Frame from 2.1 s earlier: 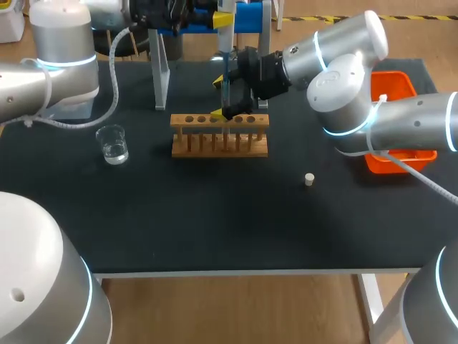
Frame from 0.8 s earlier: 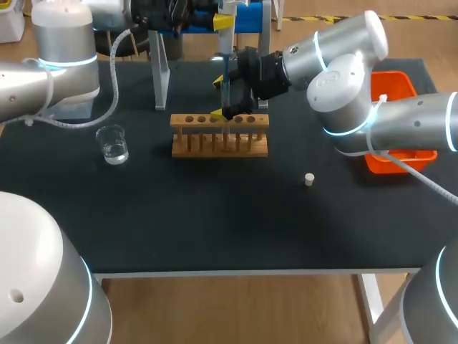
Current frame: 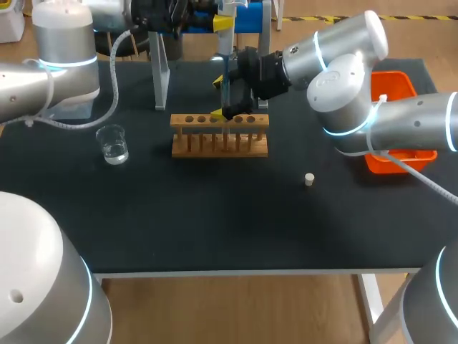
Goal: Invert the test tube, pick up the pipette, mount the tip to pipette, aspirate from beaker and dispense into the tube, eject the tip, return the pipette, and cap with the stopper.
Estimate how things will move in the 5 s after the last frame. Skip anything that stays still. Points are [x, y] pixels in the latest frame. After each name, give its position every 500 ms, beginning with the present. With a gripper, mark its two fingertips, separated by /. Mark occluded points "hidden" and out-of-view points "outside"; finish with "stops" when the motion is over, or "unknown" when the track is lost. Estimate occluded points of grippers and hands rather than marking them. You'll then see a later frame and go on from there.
robot's right gripper: [210, 115]/[212, 88] [210, 115]/[212, 88] [223, 110]/[226, 84] [244, 103]/[247, 77] [260, 87]/[265, 63] [274, 58]/[281, 32] [273, 28]/[282, 0] outside outside outside outside

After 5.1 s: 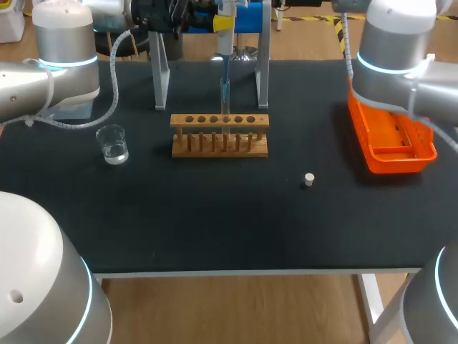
robot's right gripper: outside outside outside outside outside outside outside outside [276, 5]/outside [285, 74]/[289, 45] [255, 96]/[256, 69]

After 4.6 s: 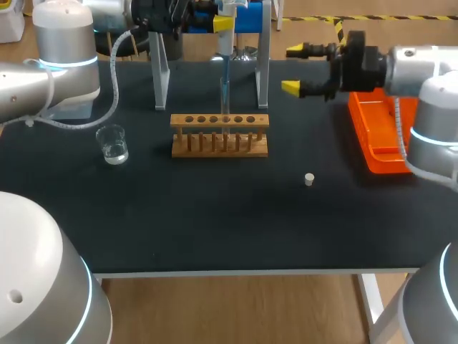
white and blue pipette: [226, 39] [226, 39] [226, 39] [226, 39] [226, 39] [226, 39] [226, 39] [226, 39] [227, 36] [228, 32] [229, 28]
robot's left gripper: [236, 11]/[234, 19] [236, 11]/[234, 19] [236, 11]/[234, 19] [236, 11]/[234, 19] [236, 11]/[234, 19] [236, 11]/[234, 19] [236, 11]/[234, 19] [236, 11]/[234, 18] [237, 7]/[235, 15] [239, 3]/[237, 11] outside/[239, 7]
robot's right gripper: [281, 82]/[283, 53] [249, 96]/[250, 70] [229, 102]/[230, 77] [217, 107]/[218, 82] [210, 113]/[212, 87] [206, 115]/[209, 89] stops

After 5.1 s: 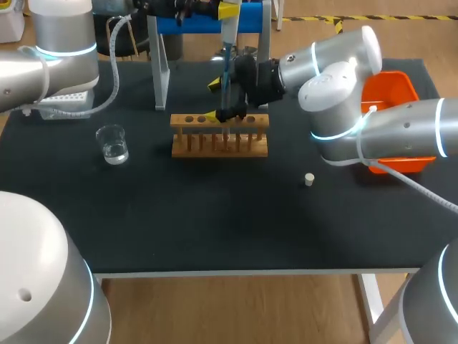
white and blue pipette: [230, 27] [231, 25] [231, 22] [233, 18] [233, 14] [218, 13] [196, 36] [201, 73] [218, 87] [224, 94] [224, 94]
robot's left gripper: outside/[240, 6] outside/[242, 4] outside/[243, 1] outside outside outside [198, 5]/[198, 13] [214, 46]/[214, 54] [226, 57]/[228, 65] [232, 63]/[234, 71] [232, 63]/[234, 71]

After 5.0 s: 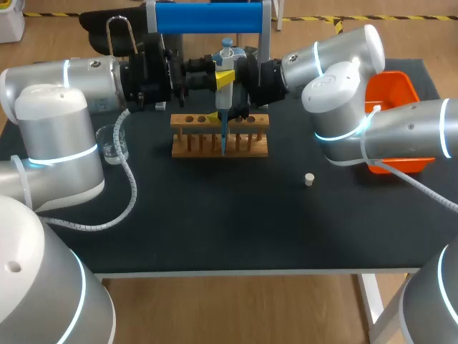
robot's right gripper: [206, 117]/[209, 92] [218, 116]/[221, 90] [242, 120]/[245, 93] [264, 115]/[263, 85] [262, 113]/[257, 83] [241, 105]/[236, 79] [225, 100]/[221, 78] [218, 97]/[215, 79] [213, 94]/[210, 80] [210, 93]/[208, 81] [209, 91]/[208, 83]

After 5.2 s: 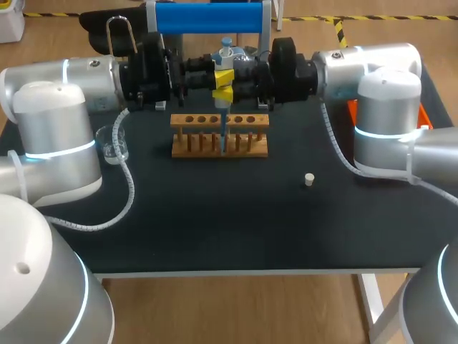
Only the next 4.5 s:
white and blue pipette: [223, 93] [225, 94] [236, 95] [258, 89] [284, 80] [309, 74] [324, 73] [327, 73] [347, 68] [386, 59]
robot's left gripper: [232, 63]/[234, 71] [231, 60]/[235, 74] [229, 53]/[237, 82] stops
robot's right gripper: [210, 91]/[208, 83] [210, 92]/[208, 84] [222, 95]/[219, 87] [244, 89]/[241, 81] [272, 79]/[269, 72] [300, 72]/[297, 64] [313, 72]/[309, 65] [313, 72]/[309, 65] [336, 67]/[332, 60] [386, 56]/[381, 48]

